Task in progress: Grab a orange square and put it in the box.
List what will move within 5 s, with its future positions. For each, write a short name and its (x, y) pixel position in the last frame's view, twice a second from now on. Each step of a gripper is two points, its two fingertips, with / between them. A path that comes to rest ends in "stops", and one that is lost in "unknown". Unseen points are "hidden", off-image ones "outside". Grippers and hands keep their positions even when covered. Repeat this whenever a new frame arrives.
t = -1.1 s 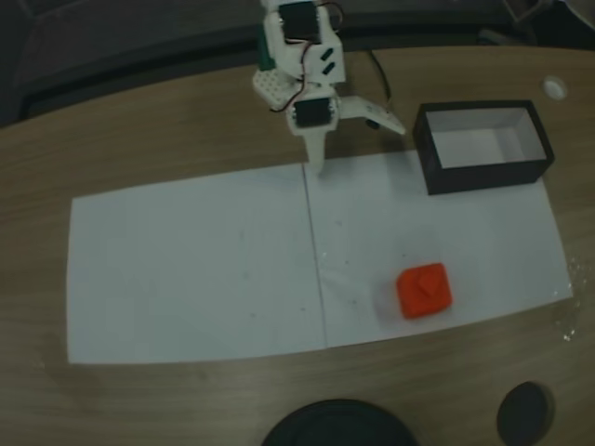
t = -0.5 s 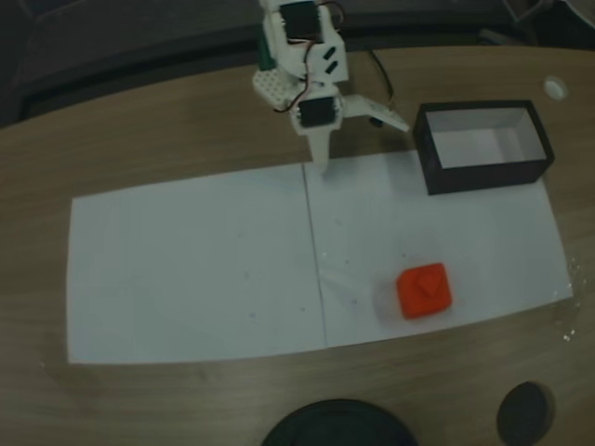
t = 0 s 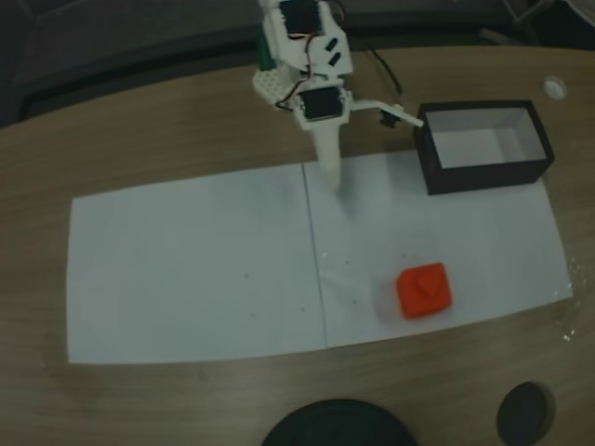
orange block: (424, 291) (424, 291) (424, 291) (424, 291) (424, 291) (431, 270) (438, 239) (450, 169) (461, 99) (475, 85) (489, 109)
gripper: (338, 190)/(337, 189) (421, 144)/(406, 148) (444, 217)/(418, 198) (446, 261)/(415, 227) (442, 279)/(410, 241) (429, 299)/(409, 274) (490, 243)/(468, 229) (539, 98)/(516, 96) (506, 81)/(484, 77) (508, 66)/(487, 65) (526, 103)/(506, 101)

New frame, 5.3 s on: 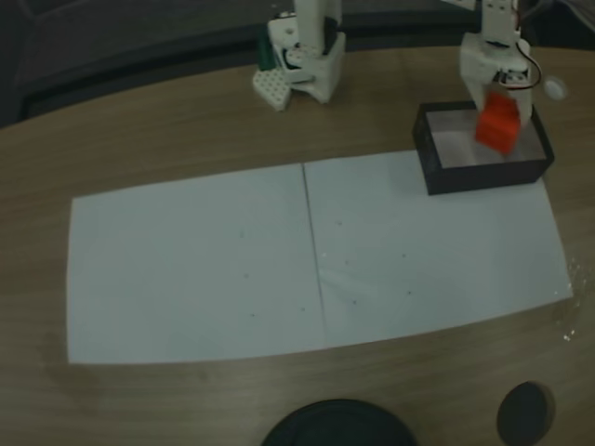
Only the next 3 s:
orange block: (498, 123) (488, 132) (478, 141) stops
gripper: (523, 120)/(501, 116) (514, 131)/(490, 124) (344, 68)/(344, 68) outside outside (332, 86)/(332, 86) (312, 194)/(312, 194)

